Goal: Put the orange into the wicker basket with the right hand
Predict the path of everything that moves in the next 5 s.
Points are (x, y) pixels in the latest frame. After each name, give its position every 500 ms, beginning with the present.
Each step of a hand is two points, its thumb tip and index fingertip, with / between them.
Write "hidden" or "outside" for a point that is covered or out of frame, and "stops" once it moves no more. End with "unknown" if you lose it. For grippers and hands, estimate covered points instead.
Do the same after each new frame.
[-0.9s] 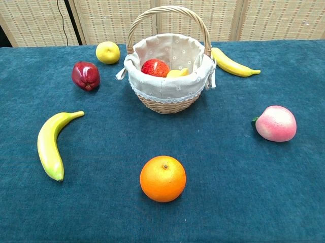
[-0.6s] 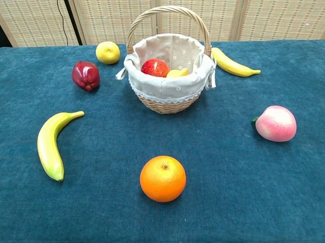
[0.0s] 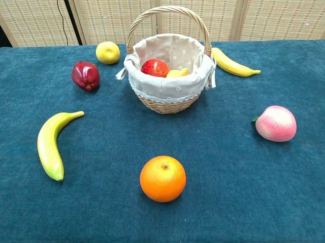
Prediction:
orange: (163, 179) (163, 179) (163, 179) (163, 179) (163, 179) (163, 179) (170, 178) (220, 104) (234, 51) (201, 42) (171, 40)
right robot hand: outside (324, 228)/(275, 148) (247, 240)/(203, 171) (220, 197)/(191, 130) (191, 205)/(170, 138) (169, 205)/(156, 151) (173, 196)/(165, 156) (222, 123)/(214, 84) (235, 70)/(227, 30) (200, 59)/(198, 22) (169, 55)/(172, 15)

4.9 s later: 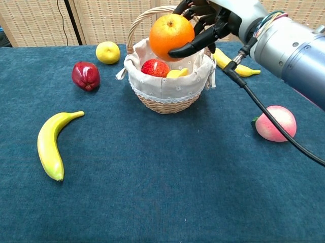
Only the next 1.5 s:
orange: (172, 37) (169, 49) (161, 84) (162, 84)
right robot hand: (169, 54)/(172, 16) (168, 58)/(172, 11) (192, 72)/(187, 14) (301, 102)/(273, 49)

